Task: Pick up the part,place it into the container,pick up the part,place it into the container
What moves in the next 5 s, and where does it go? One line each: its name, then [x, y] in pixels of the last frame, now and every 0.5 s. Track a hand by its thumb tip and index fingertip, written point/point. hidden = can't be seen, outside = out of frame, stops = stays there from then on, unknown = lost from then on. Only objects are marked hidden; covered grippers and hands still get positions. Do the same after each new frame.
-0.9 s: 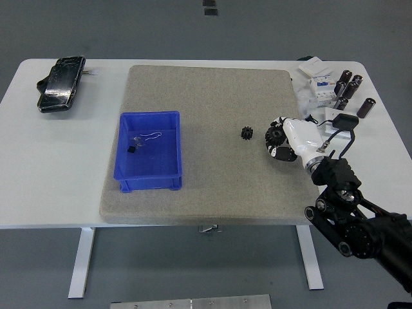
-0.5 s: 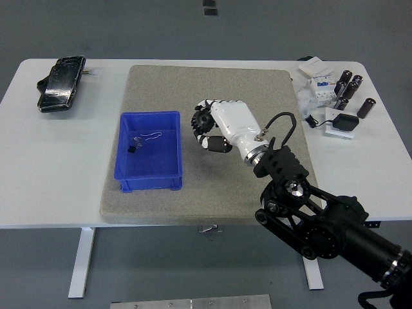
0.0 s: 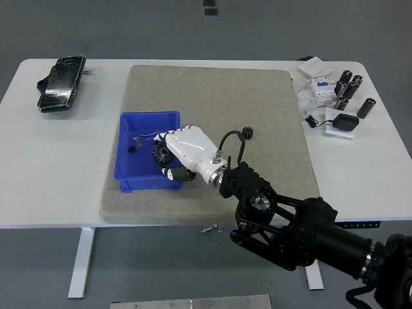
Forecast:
large black gear: [163, 154] [164, 158] [163, 164] [162, 168] stops
small black gear: [247, 133] [247, 133] hidden [247, 133] [248, 133] [247, 134] [228, 124] [177, 131] [150, 147] [141, 146] [140, 145]
white and black robot hand: [162, 167]/[156, 142] [153, 160]/[146, 126] [203, 116]/[207, 90] [228, 133]/[231, 112] [242, 139]/[243, 126] [244, 140]/[244, 130] [226, 130]/[224, 119] [177, 138]/[172, 126] [160, 146]/[154, 130] [183, 113]/[178, 96] [261, 86]/[263, 68]

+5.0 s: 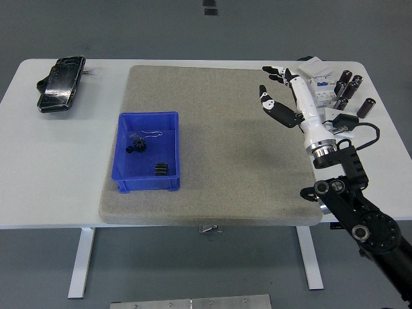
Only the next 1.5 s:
white and black robot hand: [261, 86]/[263, 68] [312, 100]/[318, 84] [324, 106]/[329, 97] [322, 111]/[326, 104]

